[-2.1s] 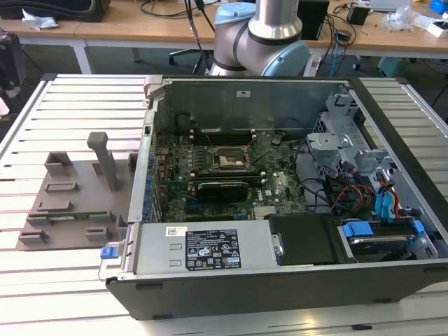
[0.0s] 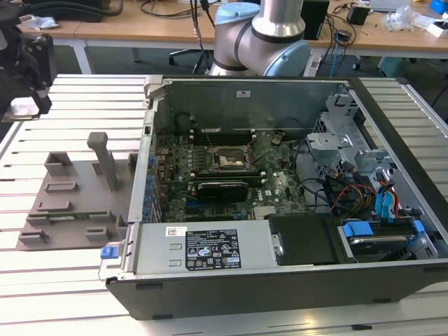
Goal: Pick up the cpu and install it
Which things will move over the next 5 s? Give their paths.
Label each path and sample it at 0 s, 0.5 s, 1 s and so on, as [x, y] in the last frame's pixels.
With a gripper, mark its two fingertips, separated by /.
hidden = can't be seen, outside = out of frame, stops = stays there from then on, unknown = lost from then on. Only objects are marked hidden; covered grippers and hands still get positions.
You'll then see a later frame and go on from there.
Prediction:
silver square CPU: [22, 109] [31, 109] [42, 109] [52, 109] [61, 109] [71, 109] [81, 109] [92, 109] [99, 109] [107, 109] [115, 109]
gripper: [48, 115]/[16, 117] [57, 114]/[24, 117] [68, 114]/[36, 117] [77, 114]/[45, 117] [83, 114]/[51, 117] [96, 114]/[64, 116] [104, 114]/[72, 116] [113, 114]/[81, 116] [120, 114]/[88, 116] [128, 114]/[97, 116] [134, 114]/[103, 116]

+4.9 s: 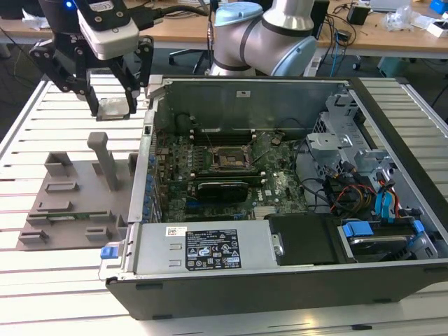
silver square CPU: [113, 109] [120, 109] [127, 109] [144, 109] [161, 109] [173, 109] [181, 109] [189, 109] [197, 110] [205, 110] [212, 110]
gripper: [133, 114]/[102, 116] [139, 114]/[109, 116] [146, 114]/[115, 116] [153, 114]/[123, 116] [183, 113]/[153, 115] [189, 113]/[159, 115] [197, 113]/[167, 115] [204, 113]/[175, 115] [213, 114]/[184, 116] [220, 114]/[191, 116] [226, 113]/[198, 115]

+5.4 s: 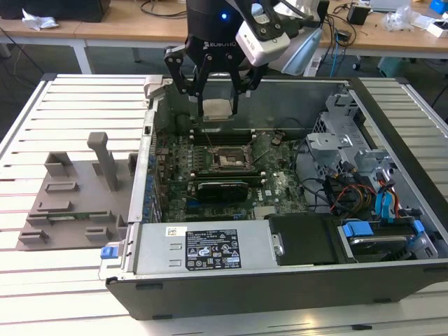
silver square CPU: [217, 110] [222, 111] [226, 112] [228, 113] [229, 115] [230, 116] [231, 118] [232, 118] [233, 118] stops
gripper: [230, 114]/[202, 116] [235, 115]/[207, 117] [239, 116]/[211, 118] [241, 117]/[214, 119] [242, 119]/[215, 121] [243, 121]/[216, 123] [243, 122]/[217, 124] [244, 122]/[217, 124] [245, 122]/[219, 124] stops

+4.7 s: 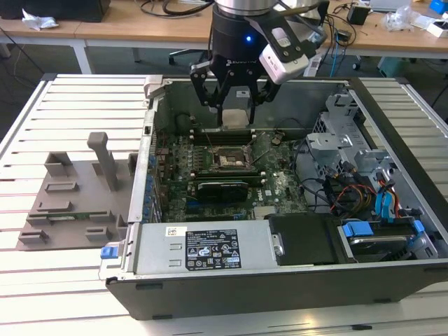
silver square CPU: [235, 119] [237, 120] [239, 121] [239, 122] [239, 122] [239, 123] [239, 125] [239, 126] [239, 128] stops
gripper: [247, 123]/[221, 125] [248, 124]/[222, 126] [250, 125]/[224, 127] [251, 125]/[226, 127] [250, 125]/[226, 127] [250, 127]/[225, 129] [250, 128]/[225, 130] [250, 130]/[225, 132] [249, 131]/[225, 133] stops

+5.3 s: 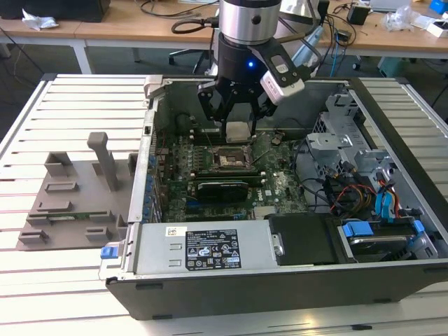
silver square CPU: [238, 132] [238, 133] [238, 134] [238, 134] [238, 135] [237, 136] [237, 138] [237, 139] stops
gripper: [249, 134]/[225, 136] [249, 135]/[225, 137] [249, 136]/[225, 138] [249, 137]/[225, 139] [248, 138]/[225, 140] [248, 139]/[224, 141] [248, 141]/[224, 143] [248, 142]/[224, 144] stops

